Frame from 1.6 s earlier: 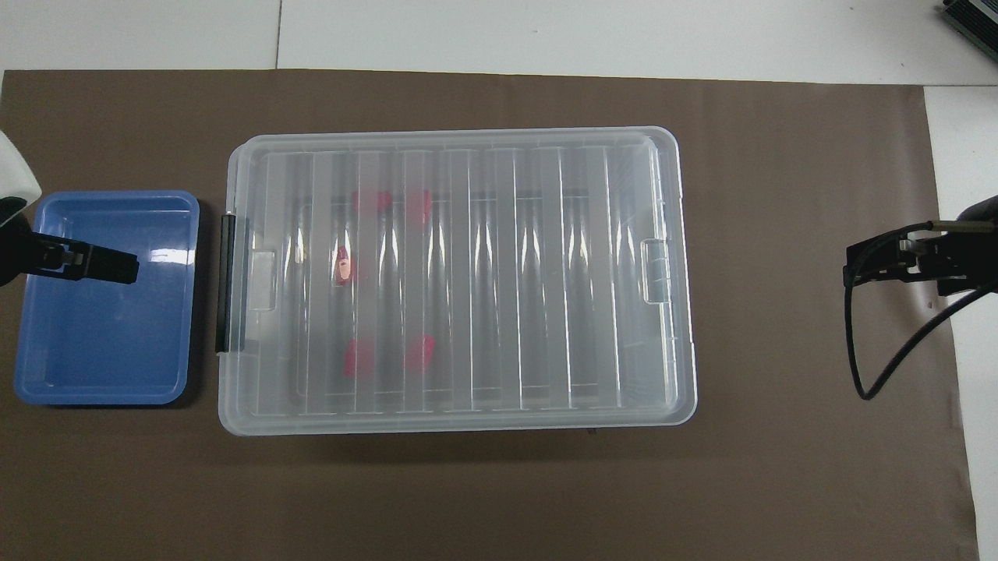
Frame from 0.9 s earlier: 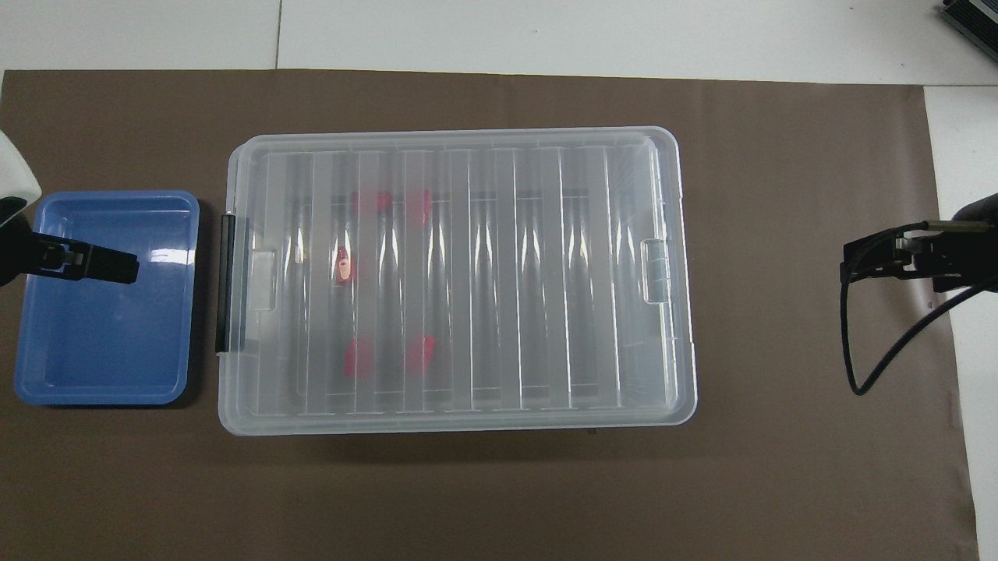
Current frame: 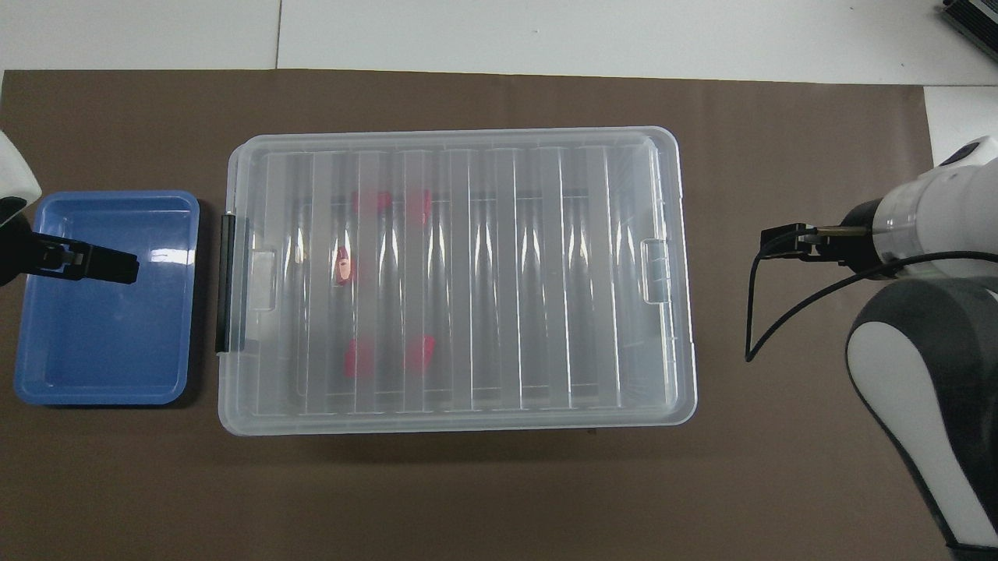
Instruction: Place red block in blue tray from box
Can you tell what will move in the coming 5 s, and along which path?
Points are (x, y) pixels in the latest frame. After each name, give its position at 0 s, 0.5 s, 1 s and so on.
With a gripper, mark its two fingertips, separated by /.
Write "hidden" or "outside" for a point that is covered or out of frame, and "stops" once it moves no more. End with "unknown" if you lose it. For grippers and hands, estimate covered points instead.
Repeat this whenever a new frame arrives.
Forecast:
clear plastic lid: (457, 280) (457, 280) (457, 280) (464, 280) (474, 279) (531, 278) (596, 277) (622, 277) (632, 277) stops
robot's left gripper: (126, 269)/(38, 257) (126, 269)/(38, 257) (126, 269)/(38, 257) (126, 269)/(38, 257) (126, 269)/(38, 257) (126, 269)/(38, 257) (169, 254)/(80, 264) (241, 245)/(161, 265) (301, 244)/(234, 271) (344, 249)/(286, 272) (357, 258)/(302, 277)
robot's right gripper: (839, 256)/(768, 250) (768, 253)/(703, 247) (735, 260)/(673, 257) (734, 266)/(673, 262) (752, 266)/(690, 260) (810, 268)/(747, 261) (868, 276)/(806, 265) (899, 277)/(837, 270) (906, 276)/(844, 271) (913, 270)/(845, 264) (880, 281)/(807, 273)

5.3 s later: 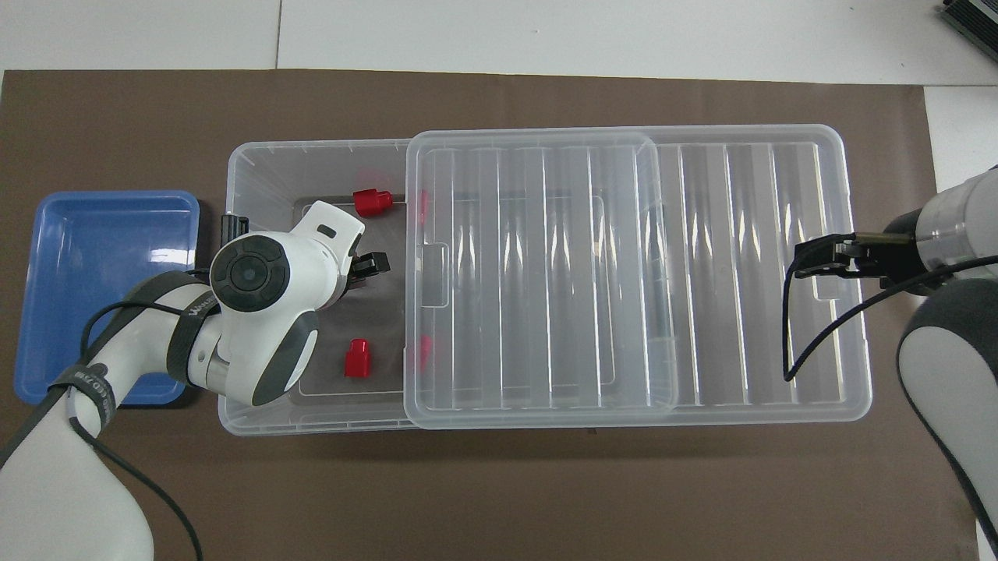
red block: hidden hidden hidden hidden hidden hidden (190, 222) (126, 234) (74, 247) (84, 265) (115, 267)
robot's left gripper: (371, 265)/(318, 281) (378, 268)/(326, 282) (366, 271)/(337, 278) (361, 270)/(341, 275) (350, 248)/(329, 253) (317, 244)/(292, 248) (203, 238)/(174, 240) (57, 253)/(27, 250) (79, 265)/(53, 262) (90, 284)/(66, 282) (124, 279)/(102, 279)
robot's right gripper: (881, 278)/(802, 269) (910, 260)/(825, 250) (915, 269)/(829, 259) (914, 269)/(829, 261) (919, 272)/(834, 264) (920, 280)/(834, 272) stops

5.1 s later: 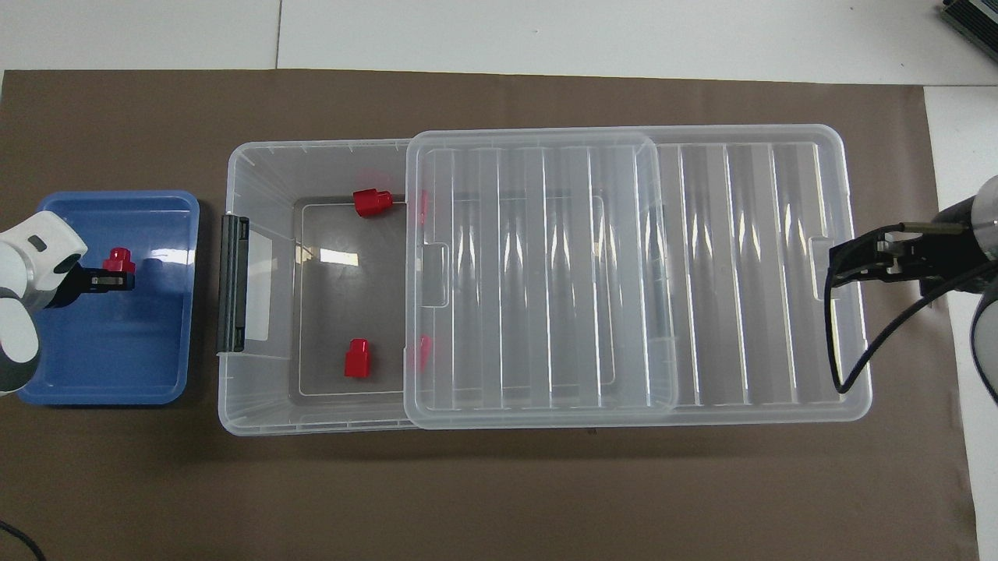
clear plastic lid: (633, 276) (633, 276) (633, 276) (633, 276) (633, 276) (633, 276) (633, 276) (633, 276) (619, 276) (568, 276) (525, 279)
robot's left gripper: (127, 280)/(105, 280) (134, 280)/(112, 280) (139, 280)/(114, 280) (156, 278)/(100, 277) (136, 257)/(76, 254) (138, 237)/(71, 237) (130, 238)/(54, 238) (135, 249)/(60, 248) (103, 297)/(18, 293) (90, 299)/(4, 297) (90, 300)/(4, 298)
robot's right gripper: (921, 285)/(836, 277) (921, 285)/(836, 277) (921, 285)/(836, 277) (921, 285)/(836, 277) (909, 275)/(845, 268) (884, 255)/(884, 255) (887, 237)/(886, 237) (867, 241)/(866, 241) (843, 249)/(843, 249) (794, 259)/(794, 259) (753, 264)/(753, 264)

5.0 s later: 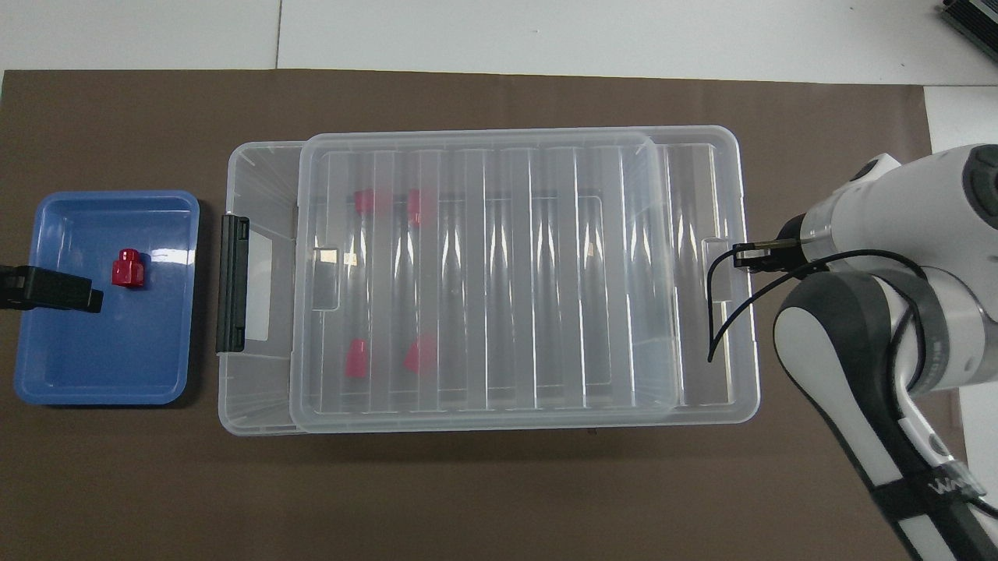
clear plastic lid: (521, 279) (480, 279) (457, 280) stops
robot's left gripper: (90, 300)/(4, 298) (90, 300)/(4, 298) (90, 300)/(4, 298) (90, 300)/(4, 298) (89, 301)/(4, 299) (77, 302)/outside stops
robot's right gripper: (748, 265)/(747, 265) (711, 271)/(710, 271) (692, 277)/(691, 277) (690, 278)/(689, 278) (766, 268)/(734, 268) (873, 264)/(800, 257) (916, 275)/(831, 265) (930, 287)/(841, 277) (930, 287)/(842, 276) (922, 284)/(836, 273) (920, 284)/(834, 274)

